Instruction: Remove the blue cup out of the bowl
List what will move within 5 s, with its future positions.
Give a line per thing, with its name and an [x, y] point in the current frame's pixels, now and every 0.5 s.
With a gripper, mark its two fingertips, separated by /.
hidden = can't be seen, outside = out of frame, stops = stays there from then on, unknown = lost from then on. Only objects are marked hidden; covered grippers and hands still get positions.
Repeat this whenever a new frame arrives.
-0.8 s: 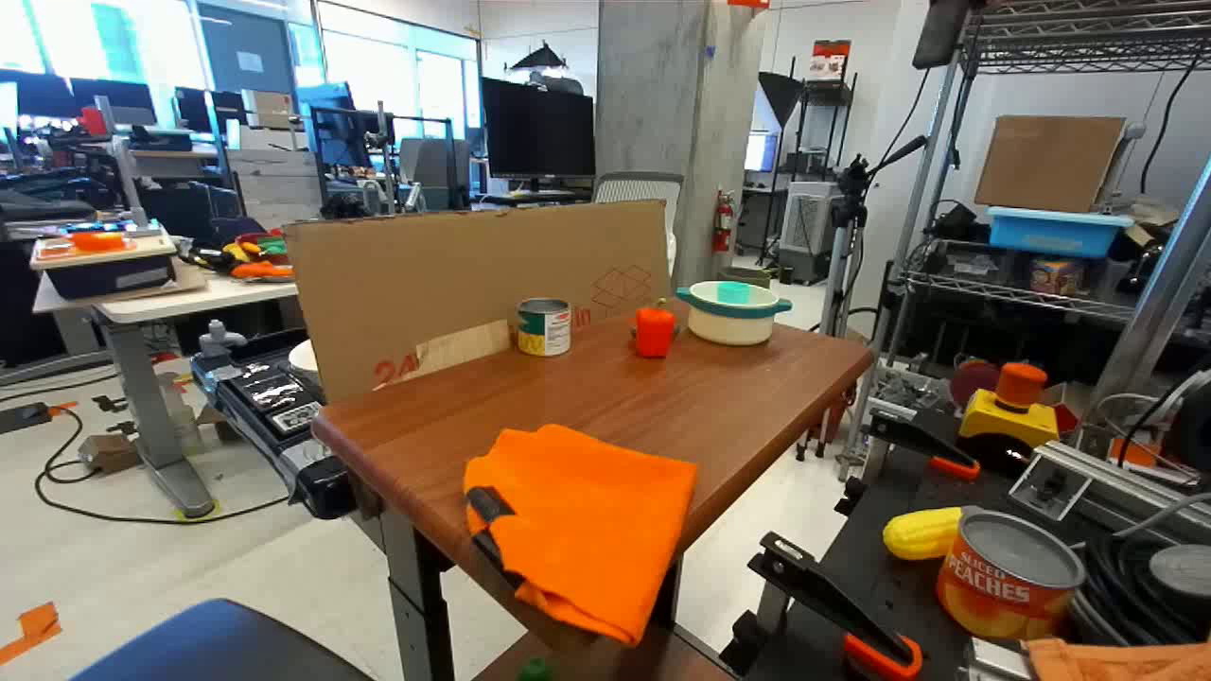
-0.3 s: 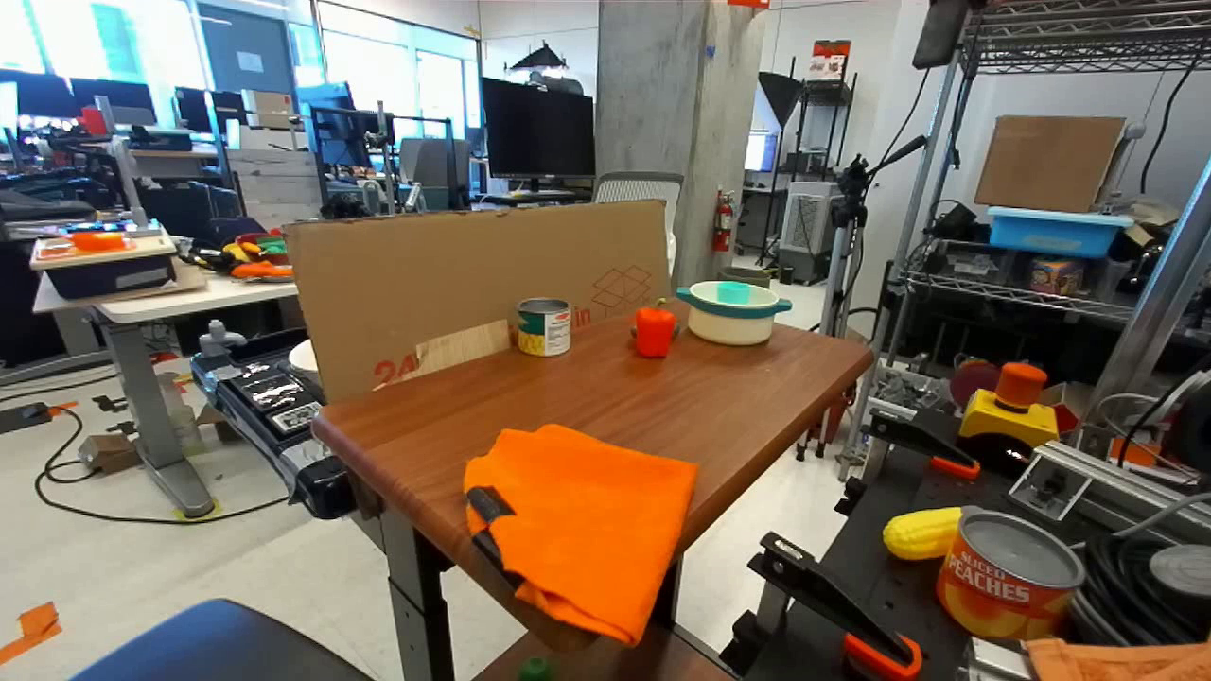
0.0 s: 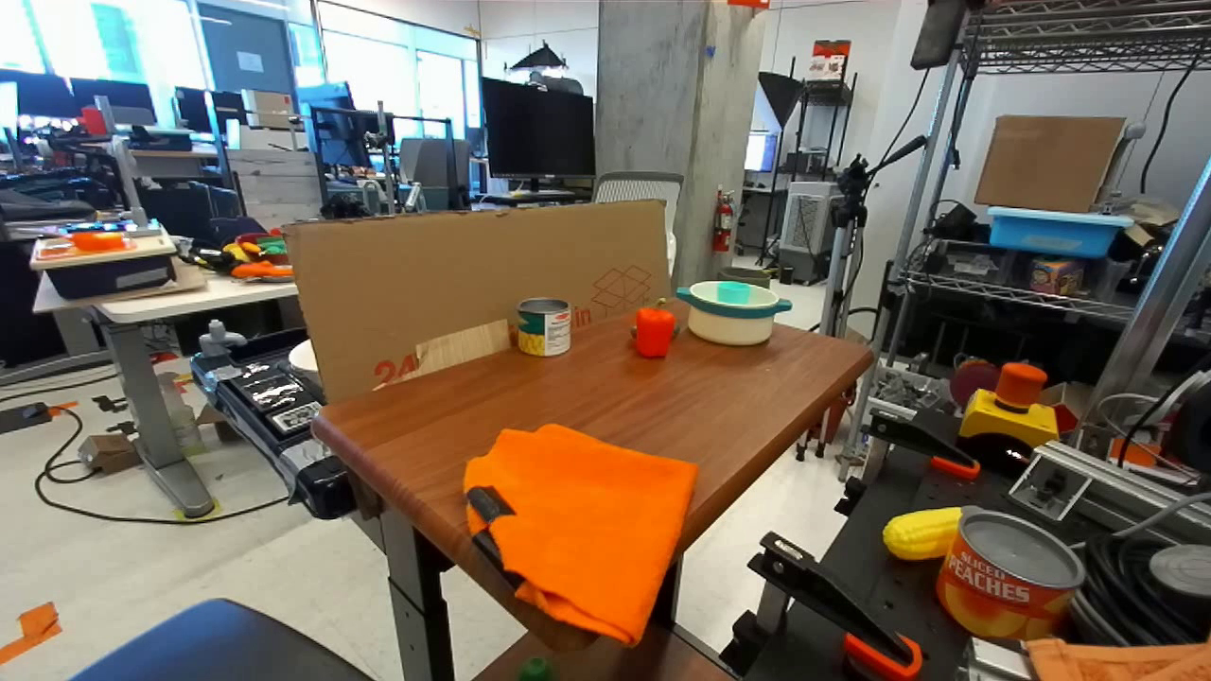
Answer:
blue-green cup: [732, 308] [732, 308] [732, 308] [732, 308] [732, 308] [732, 308] [732, 308] [733, 290] [763, 250] [808, 245] [822, 288]
gripper: [928, 65]/outside [823, 114]/[752, 79] [794, 160]/[731, 144] [773, 200]/[720, 197] [762, 241]/[712, 245] [759, 273]/[711, 281] [751, 298]/[710, 307] [737, 301]/[715, 306] [764, 246]/[743, 248] [822, 237]/[800, 239] [830, 291]/[806, 294]

